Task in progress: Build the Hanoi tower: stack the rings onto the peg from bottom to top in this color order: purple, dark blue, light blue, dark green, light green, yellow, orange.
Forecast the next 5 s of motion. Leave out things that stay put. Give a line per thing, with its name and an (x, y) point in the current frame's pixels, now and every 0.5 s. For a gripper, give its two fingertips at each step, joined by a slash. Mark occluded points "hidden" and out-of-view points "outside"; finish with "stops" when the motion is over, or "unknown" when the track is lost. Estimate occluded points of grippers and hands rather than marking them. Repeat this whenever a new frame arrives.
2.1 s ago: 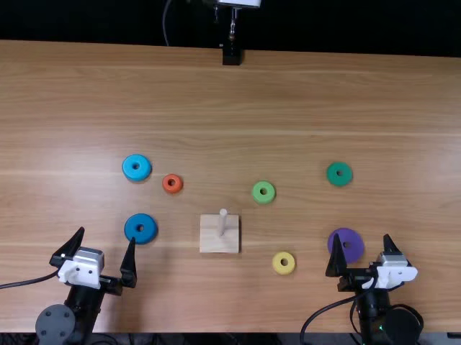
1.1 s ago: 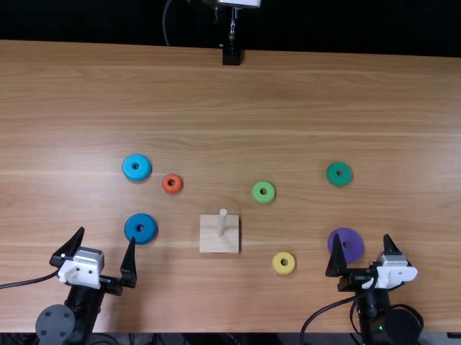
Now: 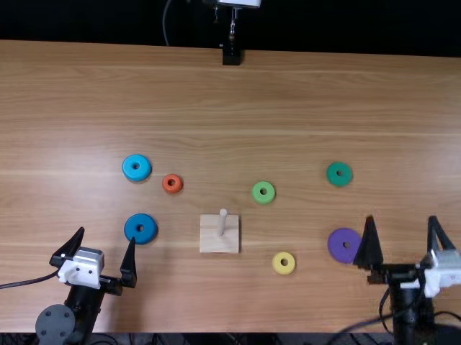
purple ring: (346, 245) (346, 245) (346, 245) (346, 245) (346, 245) (346, 245) (346, 245) (346, 245) (343, 241) (309, 226) (276, 211)
robot's right gripper: (370, 216)/(430, 215) (338, 210)/(386, 212) (325, 243)/(368, 246) (331, 243)/(373, 249) (329, 237)/(370, 243) (327, 235)/(367, 241) (325, 237)/(365, 243) (325, 237)/(364, 243) (330, 230)/(363, 235) (303, 193)/(339, 189) (247, 209)/(283, 188)

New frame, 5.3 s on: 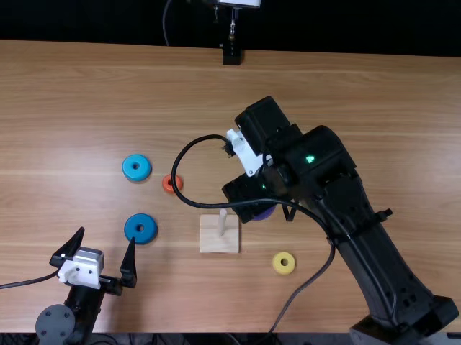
purple ring: (258, 203) (246, 206) (235, 209) (225, 212) (225, 213) (226, 215) (223, 225) (220, 231) stops
robot's right gripper: (232, 204)/(267, 181) (210, 211)/(242, 185) (200, 216)/(231, 190) (199, 217)/(231, 190) (200, 218)/(231, 192) (202, 221)/(232, 195) (196, 219)/(231, 190) (190, 161)/(229, 137) (289, 111)/(345, 91) (342, 199)/(397, 193) (336, 231)/(386, 228)

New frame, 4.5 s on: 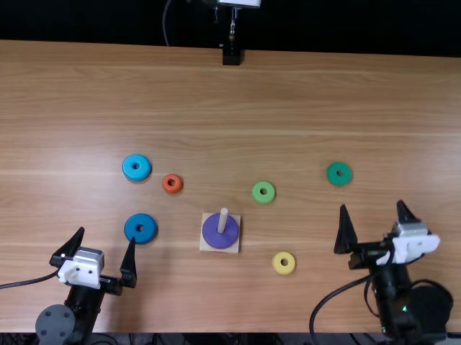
robot's left gripper: (86, 228)/(134, 238) (86, 228)/(134, 238) (86, 228)/(134, 238) (86, 228)/(134, 238) (86, 228)/(134, 238) (86, 228)/(134, 238) (86, 228)/(134, 238) (83, 226)/(131, 235) (89, 209)/(137, 219) (96, 223)/(141, 227) (109, 220)/(152, 228)
robot's right gripper: (342, 204)/(397, 198) (337, 231)/(387, 228) (336, 232)/(385, 229) (336, 232)/(385, 229) (334, 234)/(382, 231) stops

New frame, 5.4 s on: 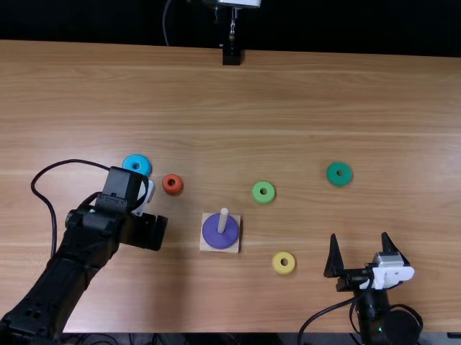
dark blue ring: hidden (140, 229) hidden hidden (134, 226) (143, 216) (180, 199) (202, 199) (216, 207) (221, 210) (224, 211)
robot's left gripper: (116, 221)/(158, 231) (119, 218)/(160, 228) (119, 221)/(160, 231) (120, 224)/(159, 233) (124, 219)/(154, 226) (121, 212)/(155, 221) (165, 179)/(202, 188) (195, 190)/(231, 201) (203, 196)/(238, 206) (207, 199)/(242, 210) (210, 202)/(245, 213)

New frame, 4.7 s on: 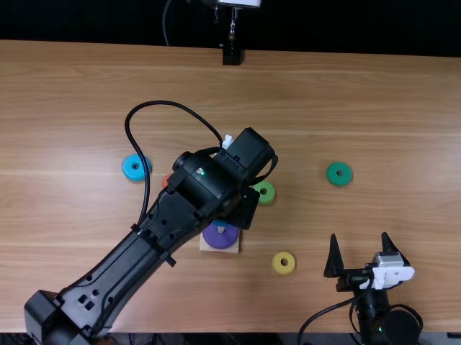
dark blue ring: (221, 210) (226, 213) (223, 226) (222, 229) stops
light blue ring: (136, 167) (136, 167) (136, 167) (136, 167) (136, 167) (136, 167) (136, 167) (136, 167) (135, 170) (131, 177) (133, 174)
robot's left gripper: (207, 199)/(243, 210) (212, 201)/(247, 212) (200, 202)/(243, 214) (181, 139)/(228, 141) (109, 134)/(155, 138) (108, 139)/(150, 149) (110, 153)/(150, 163) (111, 155)/(151, 164) (112, 161)/(151, 170) (119, 164)/(146, 171) (112, 170)/(141, 177)

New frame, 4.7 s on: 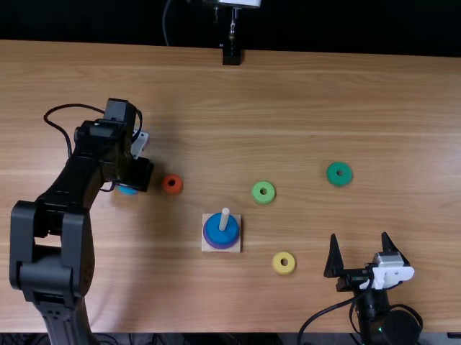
light blue ring: (129, 180) (136, 168) hidden hidden hidden (219, 209) (221, 210) (223, 212) (224, 218) (223, 227) (223, 227)
robot's left gripper: (115, 177)/(143, 183) (119, 163)/(151, 171) (167, 176)/(201, 184) (194, 194)/(228, 202) (202, 200)/(236, 208) (206, 202)/(240, 212) (206, 204)/(240, 214) (208, 206)/(242, 215) (209, 208)/(242, 217) (207, 204)/(249, 216) (173, 135)/(223, 136)

